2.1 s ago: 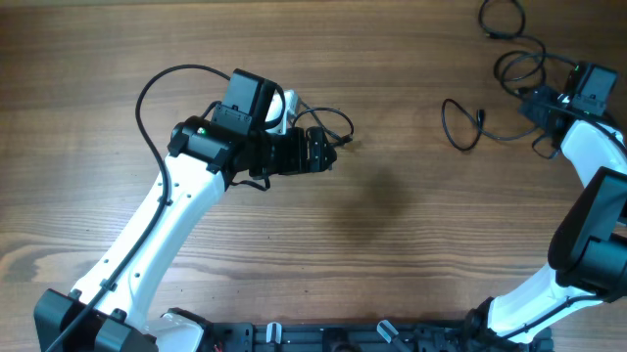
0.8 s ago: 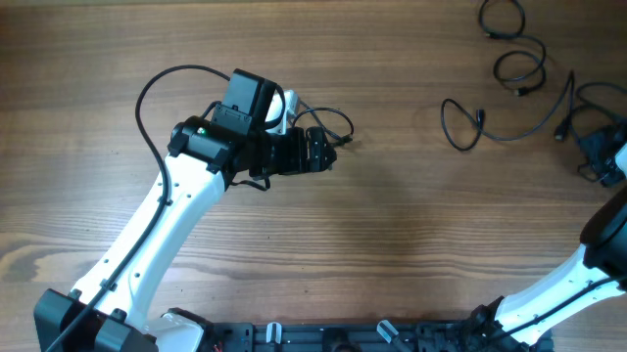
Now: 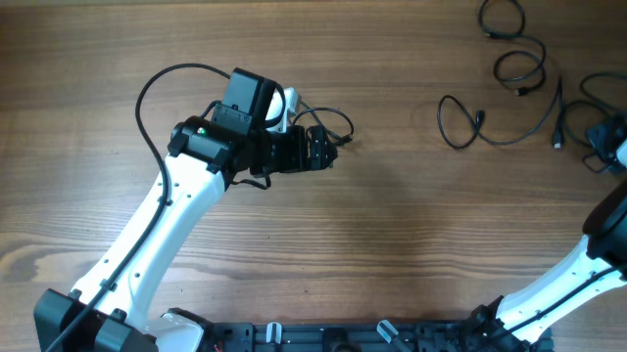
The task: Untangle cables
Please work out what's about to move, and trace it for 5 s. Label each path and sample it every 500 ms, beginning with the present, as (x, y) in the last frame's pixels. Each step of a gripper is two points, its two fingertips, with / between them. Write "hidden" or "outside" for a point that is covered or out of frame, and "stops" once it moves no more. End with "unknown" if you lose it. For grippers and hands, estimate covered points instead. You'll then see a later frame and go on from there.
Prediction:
robot's left gripper: (292, 160)/(336, 154) (292, 158)/(336, 152) (293, 157)/(337, 151) (293, 157)/(337, 151) (293, 157)/(336, 151) (293, 157)/(337, 151) (225, 169)/(262, 139) (206, 181)/(243, 149) (206, 181)/(243, 149) (206, 181)/(243, 149) (246, 171)/(278, 149)
robot's right gripper: (609, 144)/(609, 144) (619, 104)/outside (473, 78)/(508, 95) (422, 127)/(456, 132) (438, 112)/(439, 112) (417, 100)/(457, 112) (366, 101)/(398, 112) (304, 108)/(333, 130) (303, 111)/(339, 120) (328, 121)/(329, 122) (316, 112)/(316, 112)

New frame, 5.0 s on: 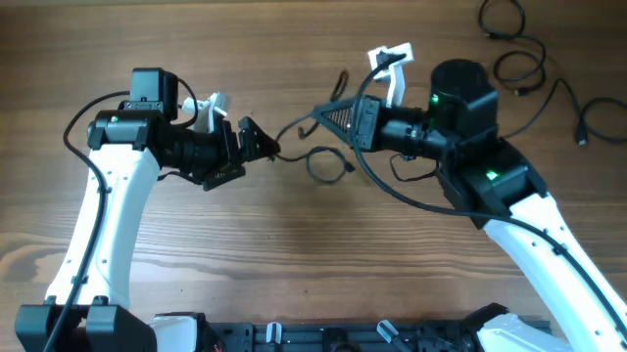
short black USB cable: (316, 136) (309, 113) (321, 97) (343, 91) (344, 88) (335, 111) (326, 139) (321, 154) (323, 150) (325, 145) (331, 142)
robot's left gripper: (246, 171)/(278, 149) (243, 164)/(275, 139) (284, 164)/(323, 152) (315, 148)/(348, 144) (330, 130)/(336, 129) (300, 154)/(300, 154) (288, 151)/(288, 151) (283, 157)/(283, 157) (292, 152)/(292, 152) (290, 151)/(290, 151) (305, 148)/(305, 148)
robot's right gripper: (316, 112)/(316, 112) (314, 86)/(314, 86) (330, 49)/(330, 49) (356, 12)/(356, 13) outside (383, 65)/(384, 65) (344, 133)/(386, 149) (326, 144)/(366, 159) (333, 160)/(374, 159) (323, 163)/(357, 161) (335, 169)/(343, 169)

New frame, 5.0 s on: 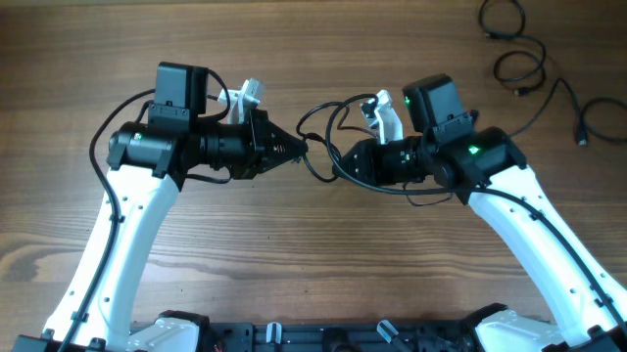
short black USB cable: (331, 142) (320, 141) (315, 141) (311, 142) (315, 152) (321, 151) (321, 151) (318, 150) (314, 148) (311, 148) (310, 153)
robot's left gripper: (305, 148)/(305, 148) (295, 152)/(295, 152) (287, 153)/(287, 153) (282, 155)/(282, 155) (291, 160)/(292, 160) (297, 158)/(297, 158) (297, 157)/(297, 157) (292, 155)/(293, 154) (291, 154)/(291, 154) (289, 154)/(289, 154) (298, 164)/(306, 151)
robot's right gripper: (335, 169)/(343, 169) (328, 158)/(332, 159) (325, 157)/(329, 158) (317, 157)/(329, 160) (328, 149)/(346, 154) (336, 161)/(369, 169) (302, 181)/(342, 172) (289, 200)/(326, 178) (292, 190)/(327, 163) (300, 172)/(310, 163) (302, 173)/(302, 173)

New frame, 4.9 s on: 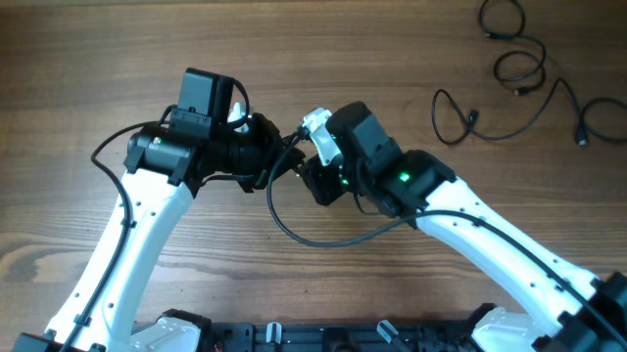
short black USB cable: (311, 154) (309, 151) (311, 149) (319, 149) (314, 157) (305, 171) (311, 170) (312, 173) (312, 168) (313, 160) (315, 156)
robot's left gripper: (301, 159)/(303, 156) (287, 180)/(314, 136) (280, 173)/(312, 135) (269, 156)/(297, 121) (282, 144)/(309, 135) (288, 148)/(294, 147) (294, 141)/(295, 141) (293, 135)/(293, 134) (293, 131)/(293, 130) (279, 166)/(296, 120) (290, 169)/(300, 154)
robot's right gripper: (303, 170)/(303, 170) (303, 166)/(303, 165) (314, 158)/(314, 158) (313, 149)/(313, 148) (308, 163)/(308, 163) (306, 170)/(306, 170) (329, 166)/(330, 167) (327, 183)/(327, 183) (330, 201)/(330, 201) (327, 169)/(327, 169) (328, 159)/(328, 159)

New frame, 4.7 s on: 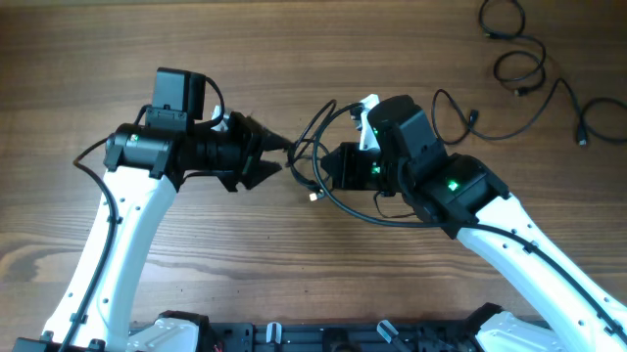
short black USB cable: (313, 156) (317, 156) (317, 156) (320, 154) (322, 154) (326, 150) (333, 140) (341, 131) (379, 132) (465, 150) (551, 168)
robot's left gripper: (281, 165)/(290, 145) (296, 167)/(306, 155) (295, 164)/(303, 156) (301, 167)/(307, 161) (302, 161)/(304, 160) (306, 155)/(306, 155) (277, 162)/(277, 162) (251, 180)/(262, 167) stops
robot's right gripper: (324, 161)/(325, 162) (328, 159)/(329, 159) (328, 160)/(329, 160) (332, 156)/(333, 156) (331, 158)/(332, 158) (335, 166)/(336, 166) (341, 164)/(342, 164) (335, 139)/(336, 139) (423, 115)/(424, 115) (537, 120)/(538, 121) (616, 122)/(617, 122)

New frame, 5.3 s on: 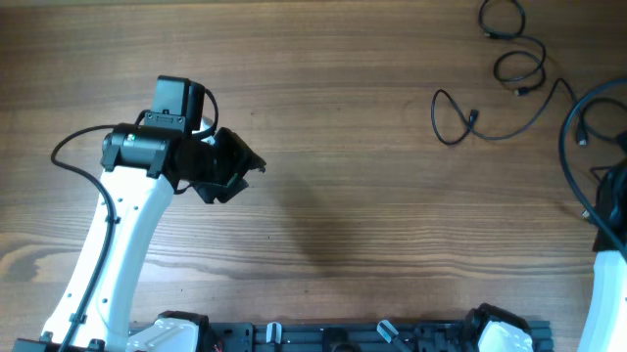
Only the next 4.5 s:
short black USB cable: (602, 188) (573, 188) (505, 194) (516, 205) (522, 211) (525, 206) (563, 210) (546, 211) (535, 211) (550, 210)
robot's right gripper: outside (581, 158)/(582, 159) (486, 191)/(507, 220) (521, 134)/(556, 172) (547, 171)/(571, 214) (559, 188)/(560, 189) (597, 190)/(598, 191) (535, 166)/(566, 205) (496, 180)/(510, 197) (500, 198)/(500, 199)

